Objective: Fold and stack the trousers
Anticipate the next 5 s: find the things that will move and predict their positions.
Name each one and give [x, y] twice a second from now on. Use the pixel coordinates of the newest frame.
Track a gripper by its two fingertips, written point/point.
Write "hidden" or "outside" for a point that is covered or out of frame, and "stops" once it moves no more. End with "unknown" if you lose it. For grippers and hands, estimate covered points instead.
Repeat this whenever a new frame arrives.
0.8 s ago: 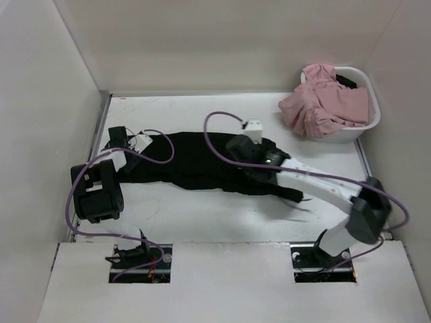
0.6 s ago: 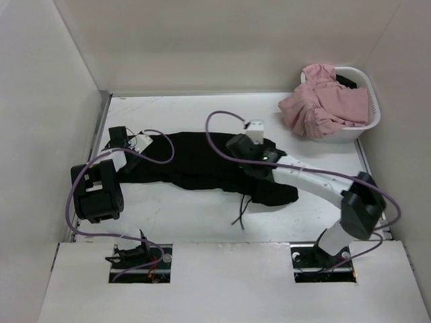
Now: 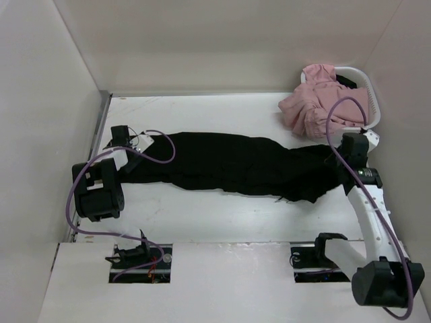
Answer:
black trousers: [226, 165] [226, 167] [226, 168] [225, 168] [214, 169] [204, 169] [202, 169] [204, 169] [210, 168] [227, 156] [223, 165]
robot's left gripper: [116, 157]/[126, 167] [112, 157]/[122, 167] [112, 157]/[122, 167] [113, 161]/[122, 171] [114, 160]/[124, 171] [122, 166]/[131, 176] [121, 164]/[130, 174] [126, 148]/[136, 159] [205, 151]/[210, 165] [169, 137]/[180, 146] [161, 163]/[173, 170]
robot's right gripper: [333, 158]/[333, 159] [328, 174]/[328, 174] [325, 186]/[327, 208] [329, 189]/[329, 189] [335, 156]/[335, 156] [236, 156]/[236, 156] [190, 164]/[214, 157] [266, 183]/[283, 194] [264, 183]/[264, 184] [273, 139]/[276, 139] [216, 169]/[219, 168]

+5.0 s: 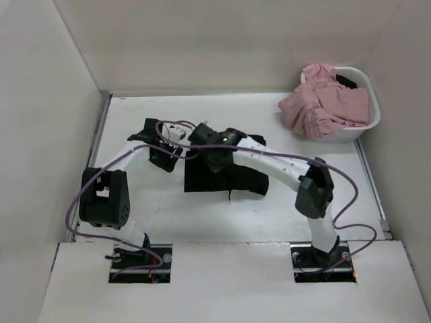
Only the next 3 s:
robot's left gripper: [162, 163]/[173, 169] [155, 157]/[166, 161] [182, 147]/[192, 156] [175, 166]/[185, 175] [79, 146]/[102, 142] [89, 154]/[111, 150] [96, 152]/[118, 150]
robot's right gripper: [218, 166]/[221, 164] [178, 163]/[198, 155] [246, 165]/[262, 170] [261, 162]/[279, 169] [315, 157]/[337, 169] [319, 159]/[342, 171] [319, 160]/[341, 172]

